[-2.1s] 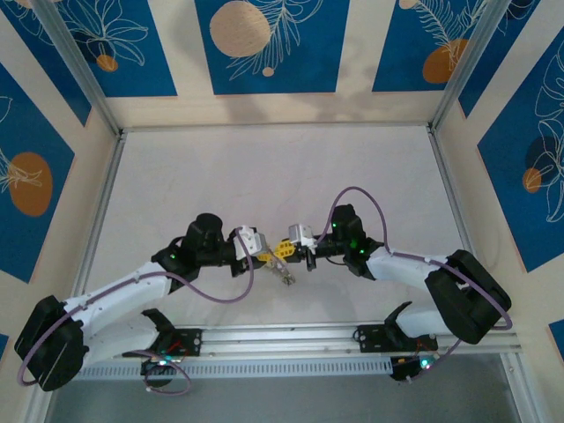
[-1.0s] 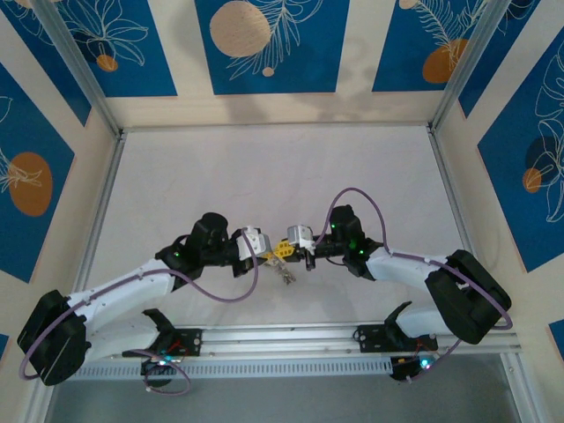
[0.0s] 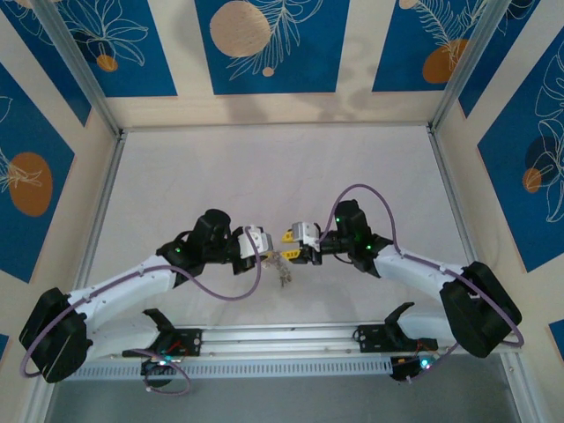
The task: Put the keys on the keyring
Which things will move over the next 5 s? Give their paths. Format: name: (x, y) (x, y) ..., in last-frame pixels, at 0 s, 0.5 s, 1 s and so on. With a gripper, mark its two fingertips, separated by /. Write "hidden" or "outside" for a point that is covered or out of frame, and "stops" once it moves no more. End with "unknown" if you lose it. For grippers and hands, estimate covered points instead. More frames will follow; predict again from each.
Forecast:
key with red tag: hidden hidden hidden hidden (266, 260) (268, 257) (272, 254) (271, 255) (272, 254) stops
key with yellow tag: (267, 263) (267, 263) (270, 260) (276, 256) hidden hidden hidden hidden hidden hidden hidden
robot's left gripper: (271, 251)/(271, 251) (270, 251)/(270, 251) (270, 250)/(270, 250) (269, 249)/(269, 249) (261, 237)/(264, 248) (255, 246)/(260, 261) (260, 243)/(265, 258) (264, 240)/(268, 251) (267, 241)/(270, 250) (271, 248)/(271, 248) (273, 244)/(273, 244)
robot's right gripper: (282, 253)/(281, 242) (279, 258)/(278, 247) (275, 254)/(275, 251) (274, 249)/(274, 249) (274, 249)/(274, 249) stops

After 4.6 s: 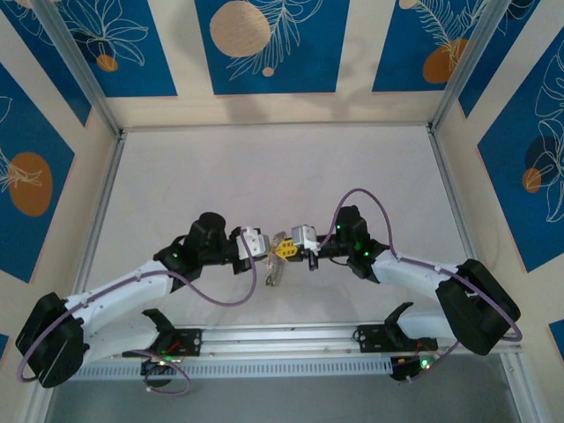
key with yellow tag: hidden hidden (272, 263) (273, 262) (272, 261) (274, 258) (277, 255) (279, 253) hidden hidden hidden
robot's right gripper: (277, 251)/(277, 251) (280, 260)/(280, 248) (283, 248)/(283, 237) (277, 247)/(277, 238) (275, 246)/(275, 246) (278, 244)/(278, 243) (276, 247)/(276, 246) stops

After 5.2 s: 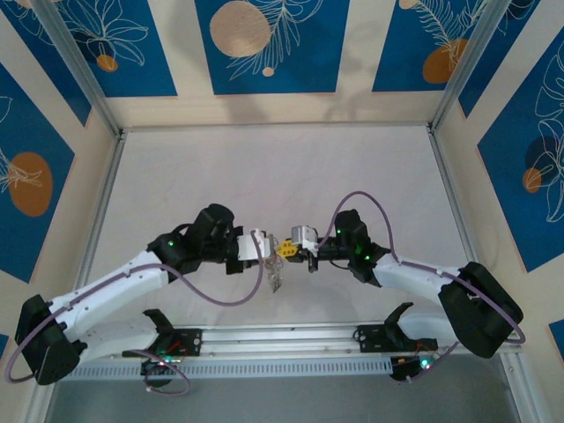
metal keyring disc: (273, 263) (274, 263) (275, 263) (274, 263) (275, 261) (274, 262) (274, 264) (274, 264) (277, 265) (280, 263) (284, 258)

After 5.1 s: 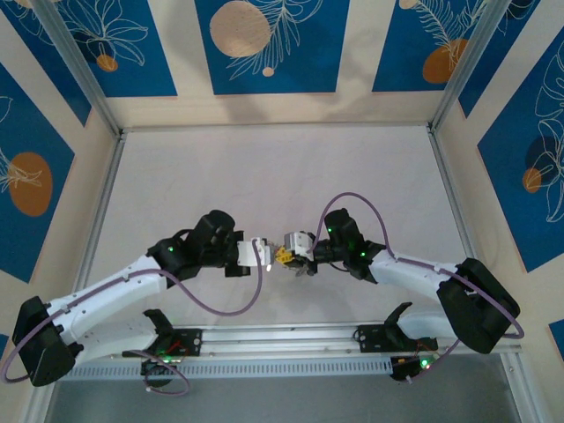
metal keyring disc: (285, 257) (289, 259) (292, 259) (290, 256) (290, 254) (291, 252) (293, 250) stops
robot's left gripper: (264, 254)/(264, 254) (273, 250)/(274, 262) (275, 255)/(275, 256) (274, 256)/(274, 256) (264, 255)/(268, 270) (274, 242)/(279, 257) (278, 235)/(278, 235) (278, 233)/(278, 233) (279, 231)/(279, 231) stops
robot's right gripper: (278, 257)/(278, 256) (278, 257)/(278, 257) (280, 258)/(280, 258) (280, 257)/(280, 256) (281, 251)/(281, 250) (279, 245)/(279, 245) (282, 237)/(283, 237) (286, 237)/(286, 237) (289, 234)/(289, 233) (293, 233)/(294, 232) (295, 234)/(295, 233)

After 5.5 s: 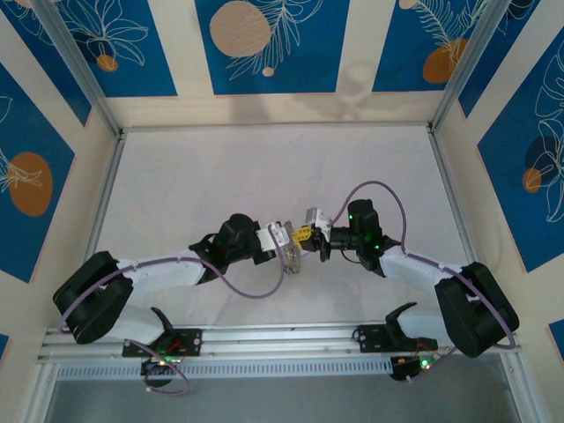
key with yellow tag: (297, 244) (295, 247) (294, 248) (294, 251) (293, 252) (293, 251) (292, 247) (292, 243) (291, 238) stops
robot's right gripper: (293, 237)/(293, 236) (290, 241)/(291, 239) (288, 242)/(289, 239) (288, 245)/(288, 241) (287, 245)/(288, 241) (287, 246)/(288, 239) (288, 241)/(288, 241) (289, 236)/(290, 235) (287, 231)/(287, 231) (287, 226)/(287, 226) (285, 226)/(285, 226)

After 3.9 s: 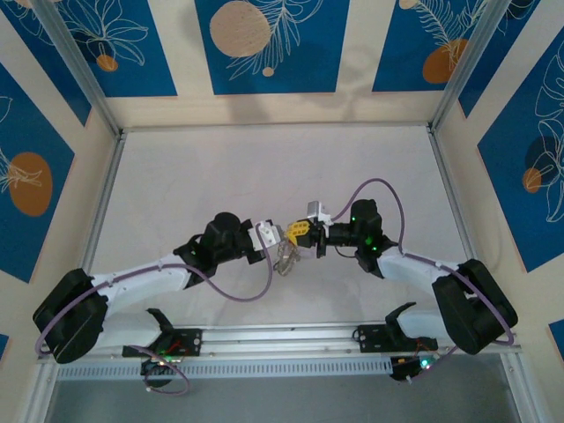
metal keyring disc: (287, 250) (286, 249) (285, 247) (285, 248) (285, 252) (280, 253) (279, 243) (278, 232) (280, 228) (285, 226) (279, 222)
key with red tag: hidden hidden hidden hidden hidden hidden hidden (264, 242) (274, 248) (288, 241) (274, 229)
key with lilac tag: (304, 253) (301, 253) (297, 253) (296, 255) (296, 256) (292, 259) (265, 250) (259, 247) (263, 251) (269, 243) (274, 232)
robot's left gripper: (279, 232)/(279, 233) (278, 233)/(278, 233) (278, 235)/(278, 235) (274, 232)/(274, 232) (273, 229)/(273, 229) (275, 230)/(275, 231) (272, 219)/(272, 219) (268, 210)/(268, 210) (271, 203)/(271, 203) (276, 207)/(276, 207) (255, 200)/(255, 200)
robot's right gripper: (288, 231)/(288, 231) (286, 227)/(286, 226) (285, 226)/(285, 225) (286, 230)/(286, 230) (285, 237)/(285, 237) (284, 241)/(285, 236) (298, 243)/(302, 226) (306, 247)/(319, 218) (315, 241)/(338, 213) (319, 240)/(343, 212) (320, 240)/(344, 213)

